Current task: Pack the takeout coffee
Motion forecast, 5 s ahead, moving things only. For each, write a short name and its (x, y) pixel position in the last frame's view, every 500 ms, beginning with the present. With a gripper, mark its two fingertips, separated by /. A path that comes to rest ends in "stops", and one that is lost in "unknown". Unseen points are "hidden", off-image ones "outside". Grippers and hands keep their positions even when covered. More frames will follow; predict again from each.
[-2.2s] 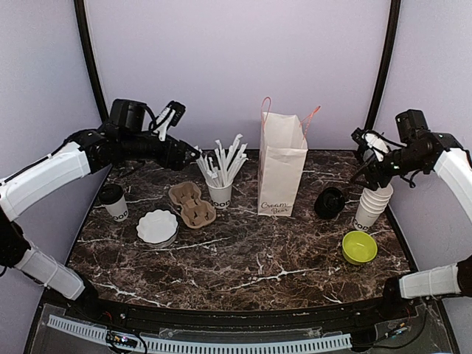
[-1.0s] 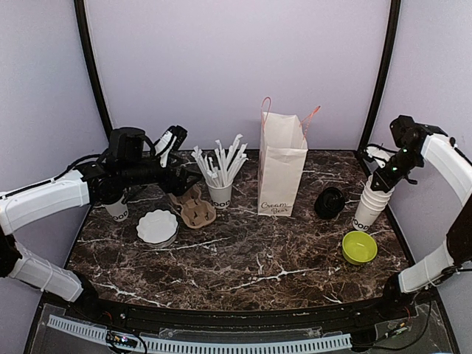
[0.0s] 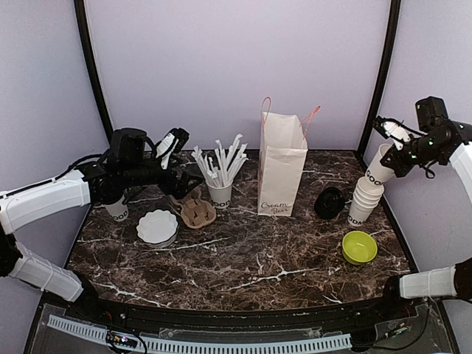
white paper coffee cup: (381, 165) (347, 180) (280, 228) (246, 249) stops
robot's left gripper: (182, 162)/(202, 180) (174, 150)/(195, 167) (162, 146)/(187, 158) (142, 151)/(166, 153) (144, 145)/(167, 147) (151, 146)/(171, 149) stops
robot's right gripper: (382, 162)/(382, 161) (357, 180)/(357, 180) (290, 225)/(290, 225) (243, 258)/(243, 257) (248, 263)/(245, 252) (309, 211)/(310, 205) (327, 210)/(332, 205) (323, 206)/(330, 201) (322, 203)/(326, 200) (322, 203)/(325, 201) (326, 198)/(327, 197)

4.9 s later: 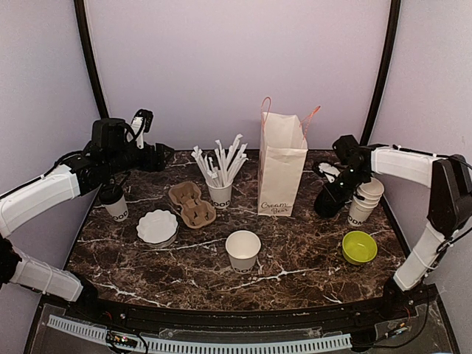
black plastic lid: (330, 198) (324, 187) (312, 179) (288, 178) (285, 179) (285, 179) (285, 179) (285, 178) (277, 176) (255, 201) (237, 227)
robot's left gripper: (153, 148)/(173, 152) (157, 149)/(176, 153) (198, 156)/(209, 173) (255, 173)/(268, 204) (270, 172)/(282, 201) (276, 169)/(287, 196) (276, 167)/(288, 193) (279, 168)/(289, 192) (274, 176)/(284, 197) (239, 186)/(250, 207) (230, 216)/(239, 236)
robot's right gripper: (325, 201)/(326, 201) (325, 194)/(326, 194) (315, 188)/(315, 187) (296, 186)/(295, 184) (293, 189)/(291, 187) (292, 189)/(291, 187) (292, 188)/(291, 187) (292, 187)/(291, 186) (310, 196)/(306, 187) (302, 228)/(300, 220) (301, 228)/(300, 220)

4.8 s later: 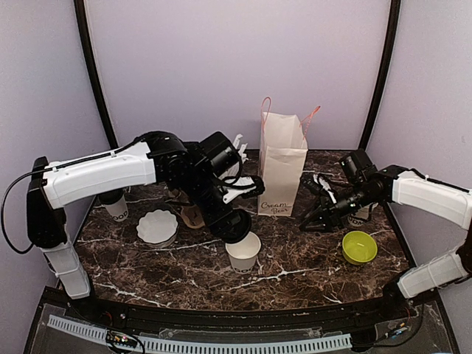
black plastic lid: (236, 226) (239, 229) (241, 234) (242, 238) (244, 240) stops
robot's left gripper: (229, 215)/(239, 236) (233, 218)/(242, 238) (234, 225)/(244, 244) (237, 228)/(245, 247) (239, 229)/(249, 249) (238, 220)/(251, 247) (209, 201)/(227, 213) (218, 223)/(235, 226) (223, 230)/(236, 231) (228, 230)/(239, 231) (228, 231)/(238, 232)
robot's right gripper: (301, 228)/(301, 220) (300, 228)/(300, 220) (300, 230)/(300, 222) (300, 231)/(300, 223) (300, 232)/(300, 224) (299, 229)/(300, 222) (288, 216)/(290, 212) (279, 245)/(281, 245) (269, 245)/(271, 245) (264, 246)/(265, 247) (262, 248)/(264, 248)

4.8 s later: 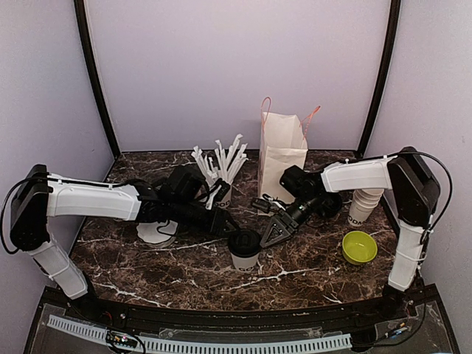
black plastic lid: (245, 242) (243, 242) (243, 238) (243, 237) (242, 234) stops
robot's left gripper: (228, 231)/(238, 232) (223, 231)/(236, 232) (212, 221)/(229, 224) (223, 210)/(244, 215) (227, 221)/(244, 225) (221, 215)/(238, 218) (214, 215)/(226, 215) (219, 221)/(230, 222) (225, 221)/(235, 221) (230, 224)/(237, 224) (229, 224)/(238, 225)
robot's right gripper: (262, 246)/(264, 247) (261, 244)/(264, 243) (262, 234)/(265, 231) (265, 248)/(267, 244) (262, 236)/(265, 233) (263, 232)/(267, 228) (262, 243)/(265, 239) (258, 244)/(261, 240) (259, 239)/(264, 236) stops

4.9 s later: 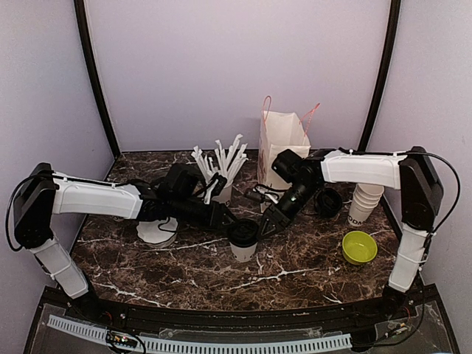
white paper coffee cup: (243, 242) (243, 242) (243, 242) (243, 242) (243, 242) (243, 242) (241, 241) (209, 220) (158, 189) (139, 187) (138, 191)
black plastic lid: (243, 232) (243, 232) (243, 232) (243, 232) (243, 233) (243, 234) (241, 232) (209, 211) (156, 179) (137, 177) (136, 181)
robot's left gripper: (229, 225)/(238, 225) (224, 195)/(239, 202) (235, 196)/(249, 225) (237, 214)/(248, 243) (240, 217)/(252, 243) (239, 222)/(249, 243) (237, 222)/(248, 241) (189, 181)/(205, 196) (133, 164)/(152, 170) (126, 173)/(144, 175) (126, 179)/(144, 180)
robot's right gripper: (260, 238)/(264, 234) (275, 219)/(279, 213) (319, 203)/(325, 194) (319, 203)/(324, 193) (318, 203)/(324, 193) (318, 204)/(323, 194) (317, 205)/(323, 195) stops

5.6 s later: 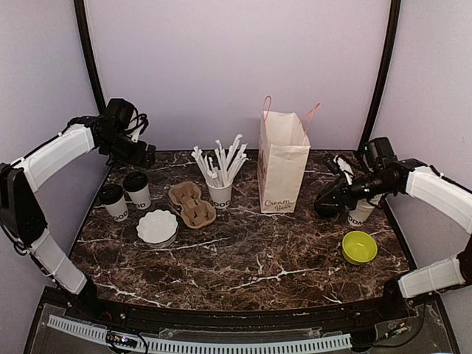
white paper bag with orange handles: (282, 161) (282, 161) (282, 161) (282, 161) (283, 161) (293, 151) (291, 157) (292, 171) (284, 204) (279, 218) (274, 210)
robot's left gripper: (130, 156)/(155, 162) (152, 136)/(173, 146) (183, 160)/(199, 171) (187, 166)/(203, 178) (188, 168)/(203, 180) (187, 172)/(202, 183) (181, 164)/(199, 177) (171, 156)/(192, 169) (165, 153)/(186, 165) stops
robot's right gripper: (317, 204)/(323, 195) (325, 167)/(331, 158) (322, 136)/(329, 128) (303, 136)/(314, 133) (303, 133)/(309, 132) (309, 128)/(309, 128) (314, 121)/(315, 121) (323, 130)/(324, 130) (310, 159)/(310, 159) (288, 178)/(288, 177) (282, 168)/(281, 167)

